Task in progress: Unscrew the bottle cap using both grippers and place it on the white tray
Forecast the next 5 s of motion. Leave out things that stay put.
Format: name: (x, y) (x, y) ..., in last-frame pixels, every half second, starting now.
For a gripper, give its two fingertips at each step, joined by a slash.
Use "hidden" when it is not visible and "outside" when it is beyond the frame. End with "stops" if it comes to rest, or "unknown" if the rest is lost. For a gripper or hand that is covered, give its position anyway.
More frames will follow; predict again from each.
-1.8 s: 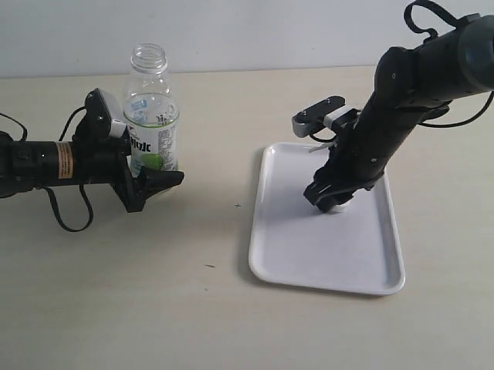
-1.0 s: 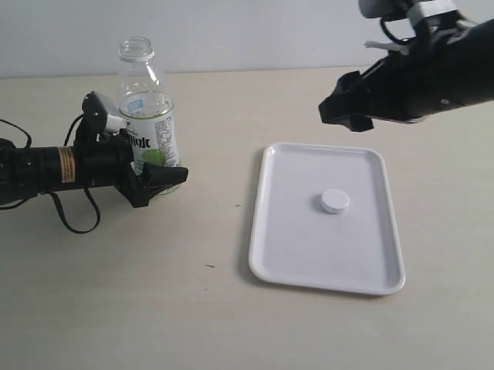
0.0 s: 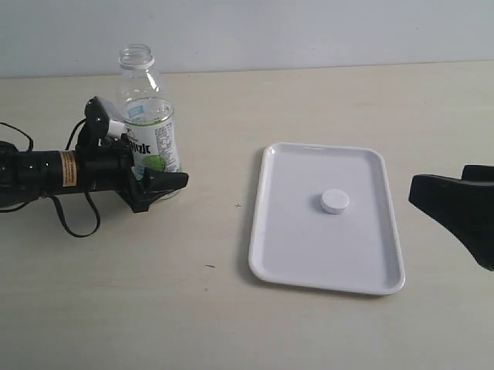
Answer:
robot's left gripper: (170, 154)/(189, 180) (172, 152)/(191, 178) (169, 153)/(195, 185) (153, 140)/(177, 171) (120, 144)/(137, 168) (113, 151)/(115, 153) (68, 120)/(68, 120) stops
robot's right gripper: (411, 187)/(462, 175) (410, 188)/(460, 176) (410, 188)/(460, 176) (410, 188)/(460, 176) (410, 187)/(460, 176) (412, 184)/(462, 173) (440, 139)/outside (482, 121)/(484, 120) (484, 118)/(485, 118) (484, 118)/(485, 118) outside

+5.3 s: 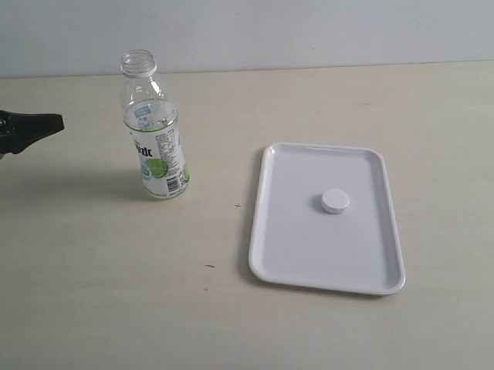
robot's left gripper: (64, 119)/(64, 119) (64, 120)/(64, 120) (64, 120)/(64, 120) (64, 120)/(64, 120) (64, 120)/(64, 120) (87, 106)/(87, 106) (44, 45)/(45, 44) outside outside outside outside

